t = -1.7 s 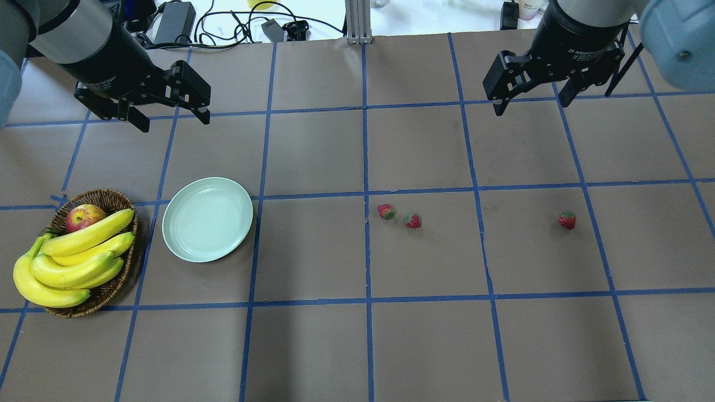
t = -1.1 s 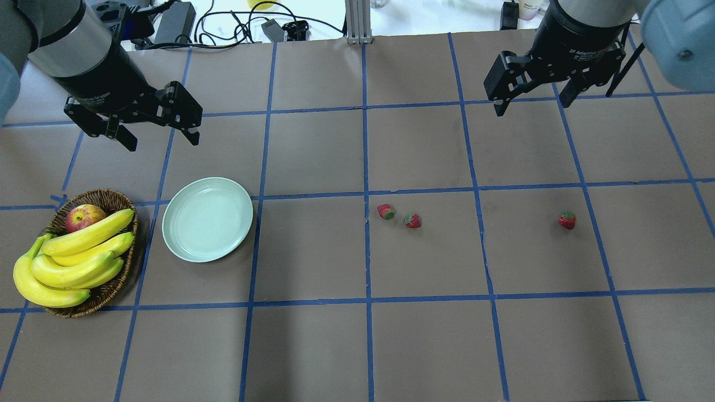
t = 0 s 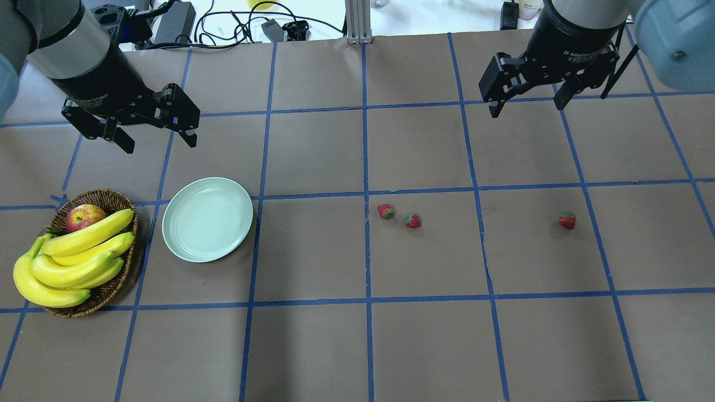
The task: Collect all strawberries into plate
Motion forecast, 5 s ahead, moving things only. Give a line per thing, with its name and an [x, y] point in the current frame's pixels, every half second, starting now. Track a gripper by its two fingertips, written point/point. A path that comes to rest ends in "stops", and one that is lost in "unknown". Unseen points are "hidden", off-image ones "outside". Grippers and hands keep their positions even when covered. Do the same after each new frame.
red strawberry: [385, 211] [385, 211] [385, 211] [385, 211] [383, 210] [378, 206] [347, 211] [309, 219] [315, 220] [317, 217] [320, 213]
robot's right gripper: [495, 112]/[555, 106] [435, 122]/[488, 119] [385, 171]/[429, 170] [367, 207]/[406, 205] [369, 213]/[399, 211] [376, 213]/[390, 212] [328, 207]/[343, 208] [302, 220]/[317, 223] [300, 211]/[336, 215] [374, 198]/[414, 201] [407, 215]/[442, 217]

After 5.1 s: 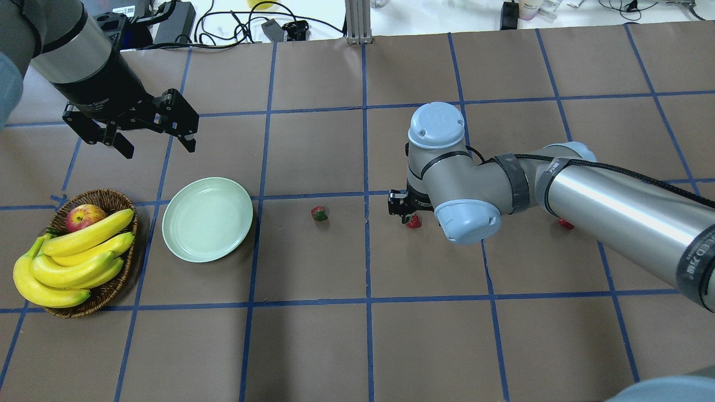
red strawberry: [412, 221] [415, 222] [402, 217] [359, 219] [328, 227] stops
red strawberry: [566, 220] hidden [566, 220] hidden hidden hidden hidden [566, 220] [566, 220] [568, 223] [545, 216]
robot's right gripper: [406, 218]/[440, 221] [404, 226]/[428, 228] [406, 222]/[420, 223] [348, 220]/[362, 224] [315, 230]/[330, 235] [325, 212]/[365, 221] [446, 190]/[489, 193] [540, 206]/[583, 206] [546, 218]/[584, 216] [563, 233]/[577, 231] [539, 226]/[551, 225]

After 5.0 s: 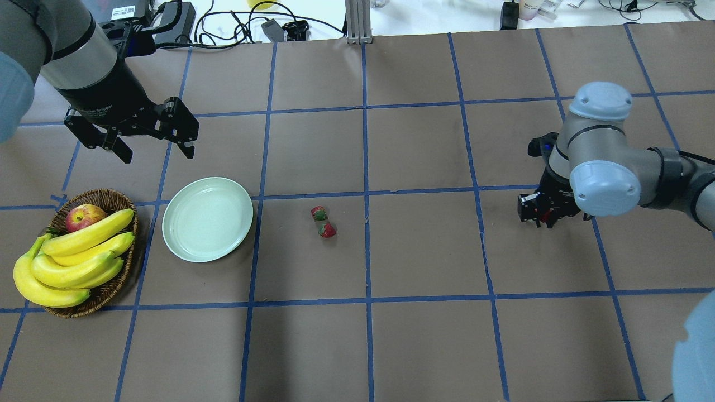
red strawberry: [545, 216] [437, 220] [361, 226] [353, 231] stops
robot's left gripper: [133, 159]/[190, 154] [132, 160]/[189, 155] [132, 160]/[190, 155] [132, 160]/[189, 155] [126, 160]/[184, 156] [121, 163]/[180, 159] [152, 155]/[205, 148] [214, 167]/[258, 150] [260, 188]/[296, 166] [279, 197]/[310, 173] [292, 208]/[322, 184]
robot's right gripper: [539, 226]/[551, 225] [414, 227]/[426, 229] [339, 230]/[350, 233] [327, 224]/[356, 232] [346, 193]/[388, 201] [431, 127]/[481, 131] [493, 104]/[552, 103] [496, 101]/[559, 99] stops

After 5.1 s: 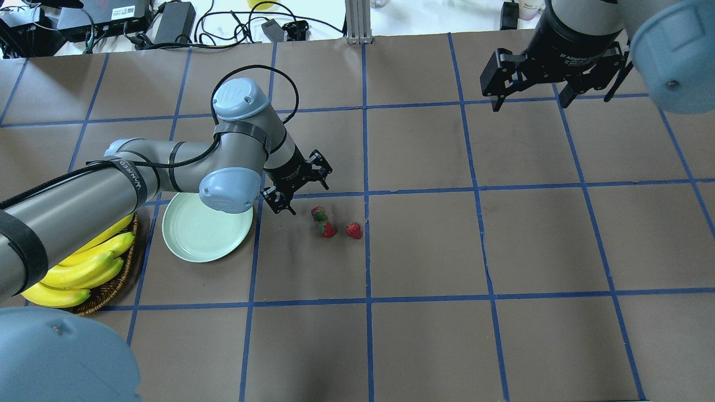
red strawberry: [320, 213] [320, 213] [319, 213] [319, 209] [318, 204] [292, 195] [246, 181] [207, 203] [189, 210] [188, 232] [188, 246]
robot's left gripper: [294, 211]/[324, 187] [299, 215]/[326, 194] [302, 218]/[325, 200] [307, 220]/[326, 205] [313, 216]/[324, 208] [298, 189]/[310, 182] [244, 181]/[257, 176] [201, 206]/[215, 204] [183, 213]/[197, 212] [174, 208]/[203, 206] [200, 199]/[239, 187]

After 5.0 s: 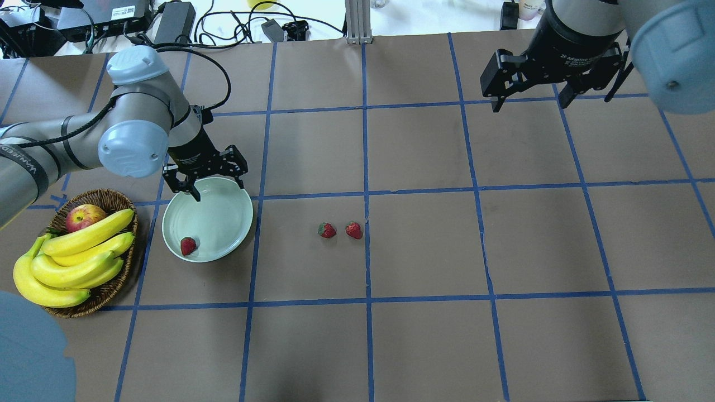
red strawberry: [326, 230] [326, 230] [326, 230] [323, 231] [319, 232] [316, 232] [290, 206] [225, 193] [197, 215] [185, 216] [182, 216]
robot's left gripper: [200, 199]/[239, 187] [259, 208]/[298, 192] [283, 222]/[322, 209] [293, 231]/[331, 220] [296, 237]/[332, 226] [309, 234]/[322, 230] [297, 209]/[311, 205] [215, 191]/[230, 190] [183, 210]/[198, 209] [173, 198]/[211, 195] [234, 187]/[274, 174]

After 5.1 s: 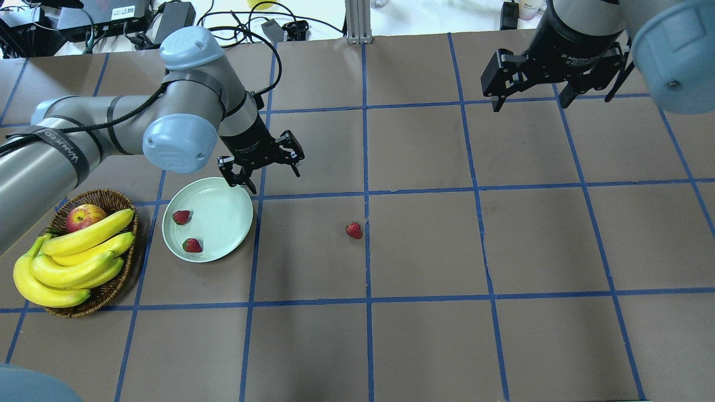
red strawberry: [353, 230] [353, 230] [353, 230] [353, 230] hidden [353, 219] [348, 219] stops
robot's left gripper: [255, 190]/[294, 174] [322, 210]/[357, 187] [343, 238]/[376, 215] [347, 244]/[375, 225] [360, 232]/[361, 231] [347, 213]/[350, 211] [335, 216]/[366, 204] [313, 216]/[352, 214] [322, 221]/[359, 218] [328, 223]/[357, 220] [338, 221]/[352, 220]

